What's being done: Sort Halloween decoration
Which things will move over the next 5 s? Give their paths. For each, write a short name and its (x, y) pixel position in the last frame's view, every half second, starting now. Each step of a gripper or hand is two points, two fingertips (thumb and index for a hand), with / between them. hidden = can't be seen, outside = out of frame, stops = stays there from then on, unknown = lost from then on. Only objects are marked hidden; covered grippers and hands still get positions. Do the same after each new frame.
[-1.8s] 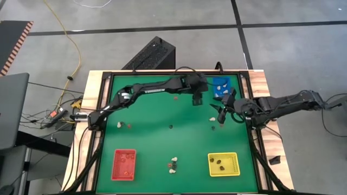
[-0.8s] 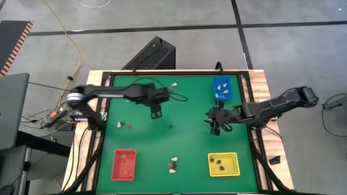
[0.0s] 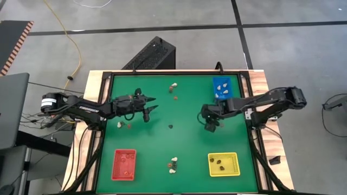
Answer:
robot's left gripper: (156, 99)/(158, 105) (157, 102)/(159, 108) (157, 101)/(159, 107) (157, 101)/(159, 107) (157, 101)/(159, 107) (157, 101)/(159, 107) (157, 101)/(159, 107) (157, 102)/(159, 107) (157, 101)/(159, 107) (162, 109)/(162, 115) (183, 149)/(179, 156)
robot's right gripper: (206, 120)/(208, 114) (212, 129)/(214, 124) (211, 131)/(212, 126) (211, 132)/(212, 127) (210, 132)/(212, 127) (209, 132)/(211, 127) (210, 130)/(212, 127) (207, 138)/(207, 136) (213, 157)/(213, 155) (210, 156)/(210, 154) (204, 146)/(204, 143)

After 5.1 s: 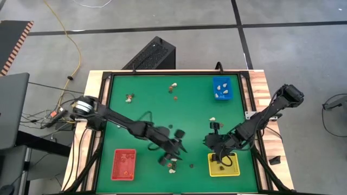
robot's left gripper: (187, 153)/(183, 160) (196, 161)/(192, 168) (194, 164)/(191, 170) (195, 161)/(192, 168) (195, 162)/(193, 168) (197, 164)/(194, 170) (195, 164)/(193, 170) (195, 163)/(194, 165) (206, 163)/(205, 165) (214, 158)/(213, 161) (224, 164)/(223, 166)
robot's right gripper: (203, 144)/(203, 141) (206, 147)/(206, 145) (205, 148)/(205, 145) (204, 145)/(204, 143) (204, 145)/(204, 143) (204, 146)/(204, 143) (205, 146)/(204, 144) (205, 146)/(204, 144) (205, 146)/(205, 143) (206, 142)/(206, 139) (211, 144)/(211, 142)

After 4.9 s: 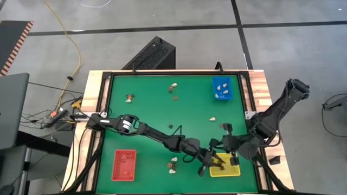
robot's left gripper: (224, 165)/(223, 167) (222, 160)/(220, 166) (191, 138)/(189, 143) (153, 118)/(153, 121) (150, 96)/(152, 98) (176, 95)/(178, 100) (175, 95)/(178, 99) stops
robot's right gripper: (211, 144)/(210, 142) (216, 142)/(216, 139) (214, 137)/(214, 135) (204, 134)/(204, 132) (196, 121)/(196, 119) (199, 119)/(199, 117) stops

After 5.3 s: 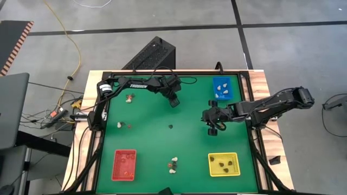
human hand: outside outside outside outside outside outside outside (195, 193)/(194, 184) (193, 187)/(190, 175) (193, 188)/(190, 177) (193, 190)/(193, 180)
robot's left gripper: (175, 96)/(176, 98) (163, 109)/(164, 111) (134, 144)/(134, 147) (125, 153)/(125, 156) (126, 155)/(127, 159) (138, 152)/(136, 159) (157, 115)/(157, 122) (153, 106)/(154, 112) stops
robot's right gripper: (201, 120)/(201, 118) (200, 120)/(200, 118) (196, 120)/(196, 118) (192, 119)/(192, 117) (188, 116)/(188, 114) (186, 115)/(186, 113) (192, 113)/(193, 108) (177, 91)/(177, 85) (174, 85)/(174, 80) (174, 87)/(174, 82) (175, 88)/(175, 85)

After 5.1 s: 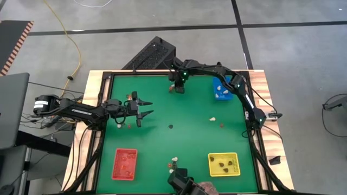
white ghost decoration: (174, 86) (181, 87) (187, 131) (184, 144) hidden hidden hidden hidden hidden (237, 166) (237, 166)
robot's right gripper: (175, 88)/(175, 85) (184, 89)/(184, 87) (207, 128)/(207, 128) (196, 144)/(196, 141) (186, 152)/(183, 145) (185, 149)/(182, 143) (184, 147)/(181, 141) (184, 147)/(182, 143) (189, 145)/(188, 141) (216, 161)/(217, 157) (221, 161)/(223, 157)

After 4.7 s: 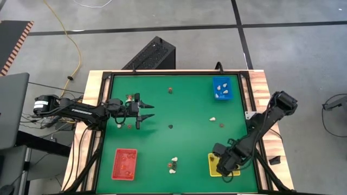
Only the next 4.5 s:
white ghost decoration: (237, 166) (237, 165) (236, 165) hidden hidden hidden hidden (204, 96) hidden (225, 89)
robot's right gripper: (221, 161)/(223, 158) (220, 163)/(222, 158) (218, 165)/(224, 160) (216, 162)/(222, 158) (218, 159)/(222, 157) (216, 161)/(217, 160) (218, 152)/(219, 152) (211, 116)/(211, 116) (223, 86)/(223, 85) (222, 83)/(224, 82)

